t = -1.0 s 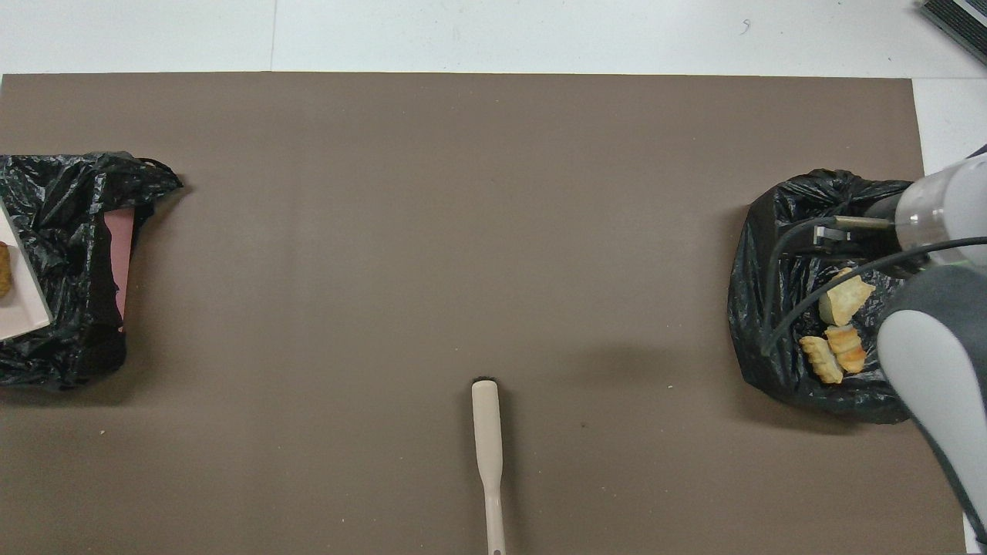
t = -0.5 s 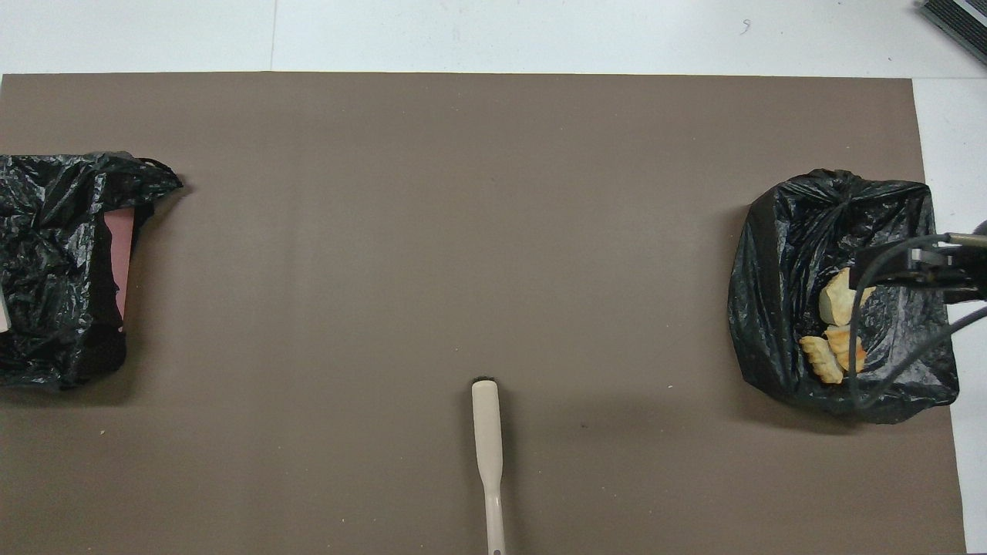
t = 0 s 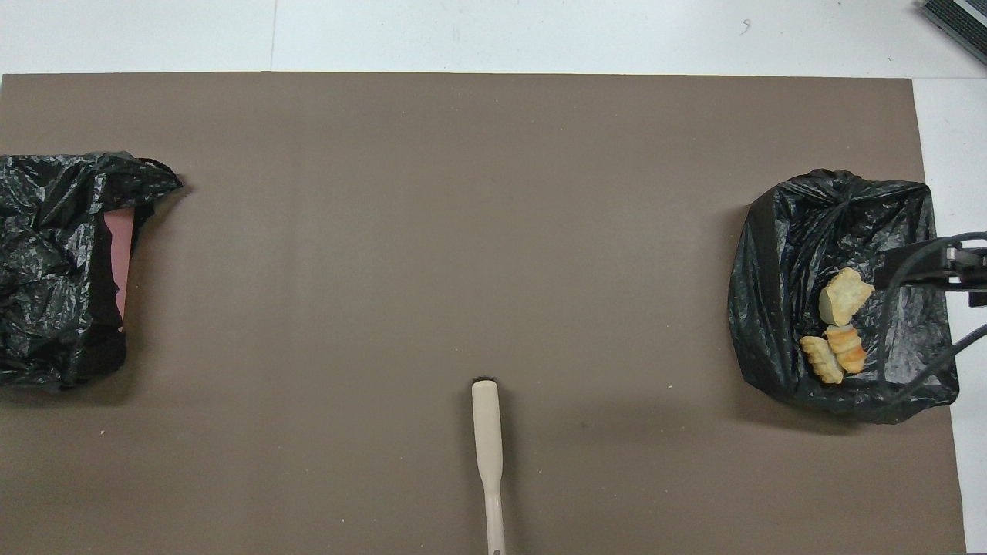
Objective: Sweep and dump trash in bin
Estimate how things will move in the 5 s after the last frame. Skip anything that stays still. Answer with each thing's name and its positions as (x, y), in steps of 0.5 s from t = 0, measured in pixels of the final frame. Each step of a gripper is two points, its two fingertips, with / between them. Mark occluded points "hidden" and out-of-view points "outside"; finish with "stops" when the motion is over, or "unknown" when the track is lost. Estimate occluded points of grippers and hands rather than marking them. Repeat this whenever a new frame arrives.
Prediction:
beige dustpan: hidden hidden hidden hidden (53, 207) (190, 180) (304, 166) (396, 156) (445, 164) (464, 177) (463, 185)
robot's left gripper: outside outside outside outside outside (121, 244)/(102, 227) (332, 234)/(311, 227) (423, 230)/(403, 227) (457, 233)/(438, 231) (462, 248)/(444, 246) (443, 229)/(383, 229)

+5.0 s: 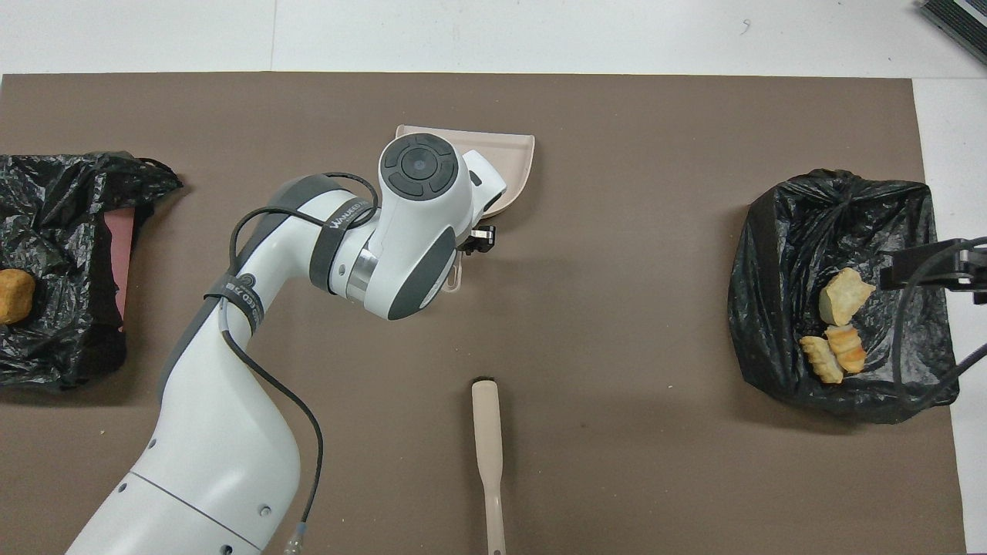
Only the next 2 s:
robot's left gripper: (443, 229)/(383, 229) (251, 198)/(177, 192) (114, 223)/(25, 212) (79, 230)/outside (80, 239)/outside

